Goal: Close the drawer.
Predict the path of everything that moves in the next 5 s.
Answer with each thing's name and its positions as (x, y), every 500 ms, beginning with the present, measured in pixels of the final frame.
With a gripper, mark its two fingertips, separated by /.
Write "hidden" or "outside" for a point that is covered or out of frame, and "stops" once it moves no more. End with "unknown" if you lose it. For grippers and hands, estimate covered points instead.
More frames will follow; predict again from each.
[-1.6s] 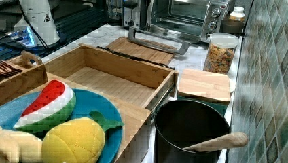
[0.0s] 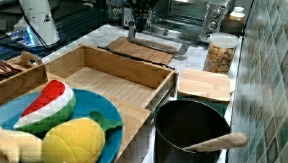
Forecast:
wooden drawer with black handle: (112, 80) (112, 80) (112, 80) (112, 80) (109, 82) (106, 83) (95, 93) (79, 107) (66, 119) stops
black robot gripper: (138, 32)/(141, 32) (138, 40)/(141, 41) (138, 48)/(141, 49) (139, 56)/(142, 57) (135, 59)/(139, 60) (131, 60)/(135, 61) (121, 68)/(125, 69) (108, 79)/(111, 80) (94, 89)/(98, 90) stops

